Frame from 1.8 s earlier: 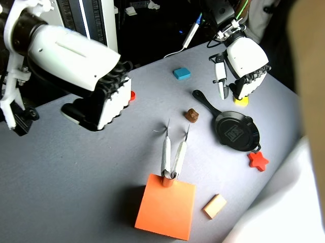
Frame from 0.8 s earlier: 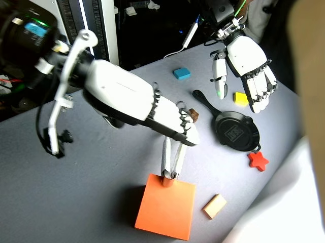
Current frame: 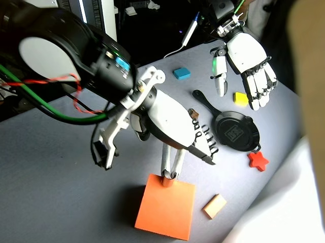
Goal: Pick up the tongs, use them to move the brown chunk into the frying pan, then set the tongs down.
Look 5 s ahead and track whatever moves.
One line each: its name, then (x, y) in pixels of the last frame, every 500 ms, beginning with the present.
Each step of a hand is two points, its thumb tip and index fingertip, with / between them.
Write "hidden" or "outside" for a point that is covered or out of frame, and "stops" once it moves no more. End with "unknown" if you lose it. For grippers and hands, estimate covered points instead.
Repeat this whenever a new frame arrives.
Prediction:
white-handled metal tongs: (173, 155) (173, 155) (173, 155) (173, 155) (173, 155) (176, 146) (178, 134) (178, 118) (179, 116) (180, 113) (180, 110)
left robot hand: (144, 137)/(212, 150) (150, 142)/(213, 156) (153, 148)/(212, 161) (156, 154)/(211, 167) (159, 160)/(209, 172) (162, 155)/(204, 162) (164, 145)/(200, 150) (164, 121)/(200, 134) (166, 116)/(197, 131) (167, 112)/(195, 129) (168, 109)/(192, 127)
right robot hand: (221, 95)/(255, 109) (219, 96)/(257, 109) (217, 95)/(258, 109) (215, 95)/(259, 108) (213, 95)/(259, 107) (215, 94)/(261, 105) (216, 94)/(262, 103) (221, 93)/(264, 102) (232, 93)/(276, 100) (244, 94)/(287, 98) (253, 94)/(296, 96)

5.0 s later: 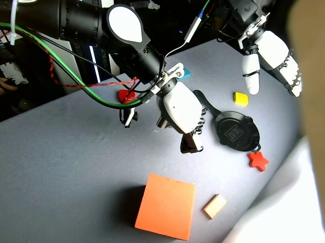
white-handled metal tongs: (180, 110) (178, 108) (177, 111) (179, 112) (178, 112) (177, 115) (175, 118) (168, 112) (173, 110) (186, 111) (198, 116)
left robot hand: (168, 109)/(192, 127) (165, 106)/(191, 124) (165, 109)/(190, 127) (166, 109)/(192, 127) (166, 109)/(191, 127) (164, 112)/(187, 129) (163, 114)/(183, 130) (158, 107)/(174, 125) (163, 104)/(178, 123) (175, 105)/(191, 124) (187, 109)/(204, 128)
right robot hand: (253, 94)/(296, 96) (253, 94)/(295, 96) (251, 94)/(293, 97) (250, 94)/(291, 97) (249, 93)/(290, 96) (247, 93)/(288, 97) (248, 93)/(289, 96) (247, 93)/(288, 97) (247, 93)/(286, 97) stops

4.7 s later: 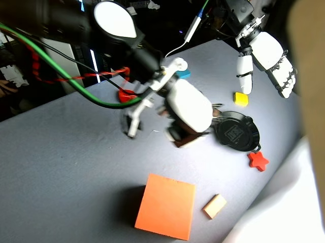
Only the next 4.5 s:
white-handled metal tongs: (191, 111) (202, 118) (214, 125) (216, 122) (189, 100) (170, 109) (165, 131) (172, 139) (165, 132) (160, 127)
brown chunk: (215, 112) hidden hidden hidden (229, 129) stops
left robot hand: (180, 105)/(197, 125) (192, 112)/(209, 130) (204, 120)/(221, 136) (206, 118)/(226, 133) (180, 96)/(204, 112) (160, 105)/(180, 118) (155, 125)/(178, 142) (151, 130)/(185, 145) (147, 128)/(184, 143) (136, 119)/(172, 136)
right robot hand: (246, 93)/(285, 97) (246, 94)/(285, 98) (245, 95)/(284, 100) (245, 95)/(283, 100) (241, 95)/(279, 100) (238, 94)/(276, 100) (232, 94)/(271, 101) (209, 92)/(248, 105) (188, 90)/(227, 107) (191, 91)/(231, 108)

